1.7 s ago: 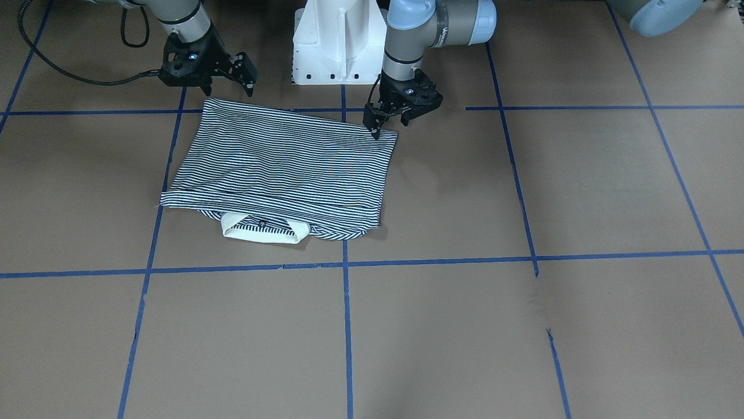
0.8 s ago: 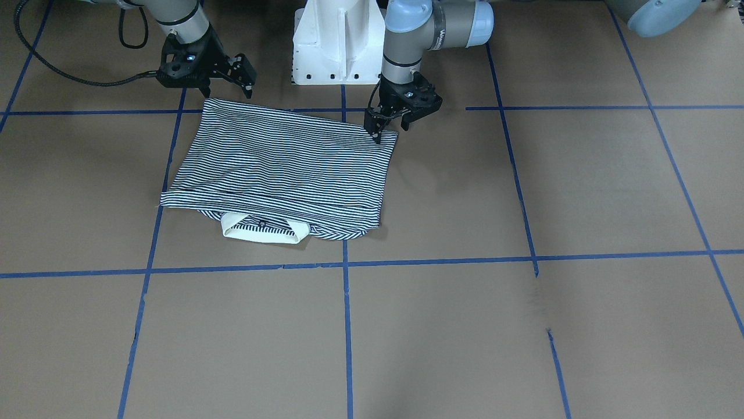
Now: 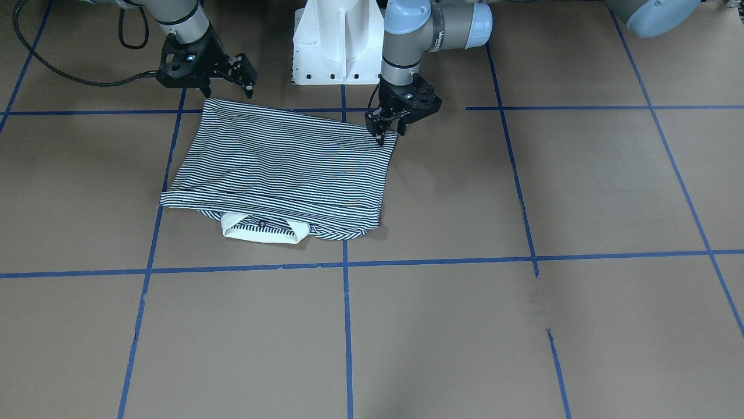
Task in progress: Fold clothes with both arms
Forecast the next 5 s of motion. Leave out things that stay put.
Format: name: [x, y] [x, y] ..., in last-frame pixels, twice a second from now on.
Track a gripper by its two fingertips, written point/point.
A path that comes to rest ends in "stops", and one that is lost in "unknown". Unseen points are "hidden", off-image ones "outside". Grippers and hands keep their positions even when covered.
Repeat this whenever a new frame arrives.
striped shirt with white collar: [285, 172] [287, 173] [300, 181] [320, 194] [339, 208] [354, 231] [363, 244] stops
robot's left gripper: [394, 137]/[381, 143] [390, 142]/[389, 142] [413, 168]/[412, 168] [444, 221]/[443, 221] [437, 303]/[436, 303] [433, 335]/[432, 335] [455, 338]/[424, 341] [479, 277]/[433, 279] [483, 191]/[438, 189] [479, 178]/[435, 176] [477, 177]/[433, 176]
robot's right gripper: [251, 98]/[213, 98] [249, 100]/[211, 100] [251, 101]/[213, 101] [257, 101]/[218, 102] [263, 103]/[224, 104] [263, 108]/[224, 108] [268, 121]/[228, 120] [288, 143]/[246, 145] [319, 158]/[278, 162] [330, 168]/[291, 172] [322, 171]/[284, 175]

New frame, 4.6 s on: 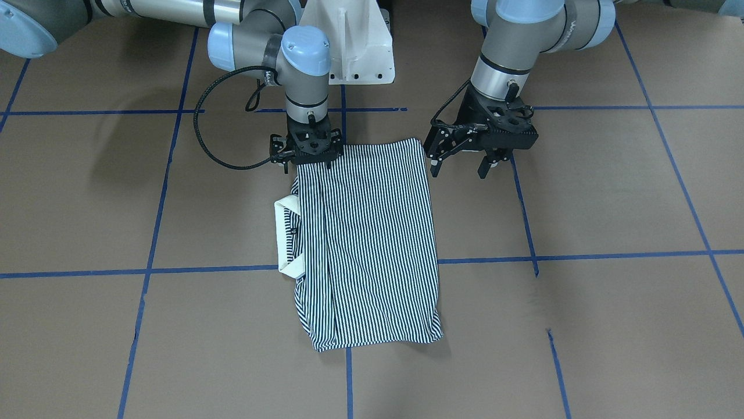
robot's right gripper: [329, 169]/[290, 173] [321, 171]/[282, 175] [317, 172]/[278, 175] [312, 174]/[273, 176] [305, 176]/[266, 178] [312, 172]/[273, 174] [312, 167]/[274, 170] [301, 170]/[263, 172] [275, 170]/[234, 171] [306, 169]/[266, 173] [324, 187]/[286, 192]

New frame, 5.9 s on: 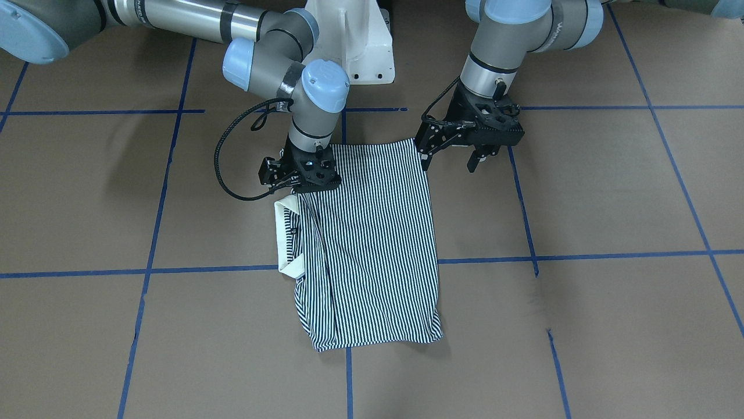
striped shirt with white collar: [363, 244] [358, 242] [353, 240] [350, 239] [350, 239] [350, 239] [350, 239] [350, 239] [349, 239] [346, 241] [344, 244]
robot's right gripper: [311, 190]/[272, 194] [300, 194]/[261, 198] [263, 198]/[221, 202] [274, 203]/[230, 208] [310, 245]/[265, 252] [318, 266]/[275, 276] [315, 268]/[273, 278] [320, 264]/[279, 274] [315, 264]/[274, 275] [273, 287]/[229, 300] [214, 318]/[161, 336]

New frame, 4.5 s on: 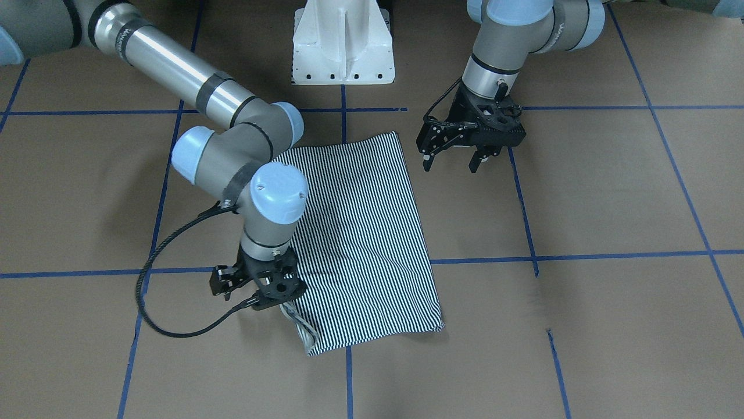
robot's left gripper: [469, 171]/[426, 169] [468, 171]/[426, 169] [450, 162]/[411, 165] [415, 143]/[382, 155] [405, 146]/[375, 161] [405, 141]/[375, 157] [403, 138]/[374, 153] [396, 140]/[376, 151] [386, 143]/[383, 144] [386, 138]/[384, 139] [389, 137]/[386, 138]
robot's right gripper: [276, 286]/[232, 299] [213, 318]/[161, 336] [243, 292]/[191, 310] [247, 256]/[198, 271] [245, 246]/[197, 260] [247, 243]/[198, 258] [246, 243]/[197, 258] [245, 243]/[196, 257] [238, 240]/[189, 254] [248, 225]/[200, 235] [305, 177]/[265, 174]

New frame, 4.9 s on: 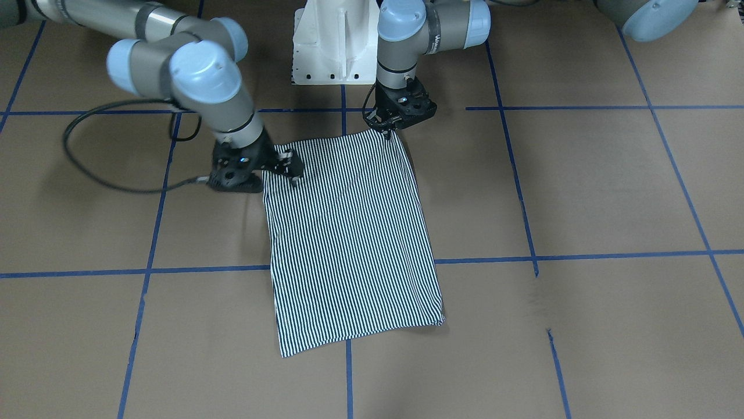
striped shirt with white collar: [350, 242] [351, 239] [351, 236] [351, 236] [352, 235] [352, 234] [354, 224] [356, 208] [358, 193] [357, 186] [359, 201]
robot's left gripper: [388, 137]/[386, 138] [388, 135]/[385, 136] [384, 131]/[382, 132] [384, 131]/[382, 132] [384, 130]/[381, 131] [383, 129]/[381, 130] [382, 128]/[380, 129] [381, 124]/[379, 125] [388, 96]/[385, 96] [388, 95]/[386, 95] [401, 129]/[399, 130]
robot's right gripper: [295, 185]/[254, 184] [327, 159]/[293, 147] [324, 159]/[295, 141] [317, 161]/[289, 142] [316, 164]/[289, 146] [310, 162]/[298, 153] [308, 155]/[307, 154] [314, 148]/[312, 147] [321, 115]/[319, 114] [324, 105]/[322, 104] [325, 148]/[323, 147]

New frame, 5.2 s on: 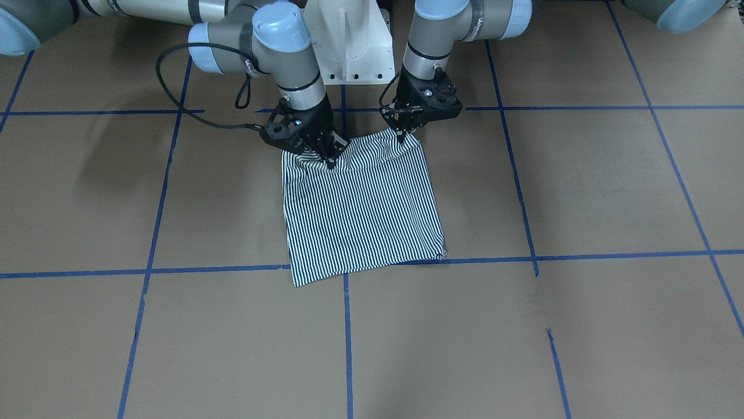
striped shirt with white collar: [360, 210] [362, 221] [364, 229] stops
robot's left gripper: [402, 141]/[400, 142] [421, 193]/[418, 193] [470, 247]/[441, 256] [495, 240]/[456, 248] [518, 211]/[477, 218] [520, 206]/[478, 212] [518, 205]/[476, 212] [534, 211]/[490, 216] [656, 214]/[604, 212] outside/[737, 178] outside
robot's right gripper: [333, 167]/[331, 166] [342, 225]/[340, 224] [350, 296]/[325, 286] [357, 286]/[312, 277] [363, 247]/[319, 248] [349, 255]/[308, 261] [309, 285]/[266, 293] [244, 319]/[191, 333] [84, 300]/[21, 317] outside outside

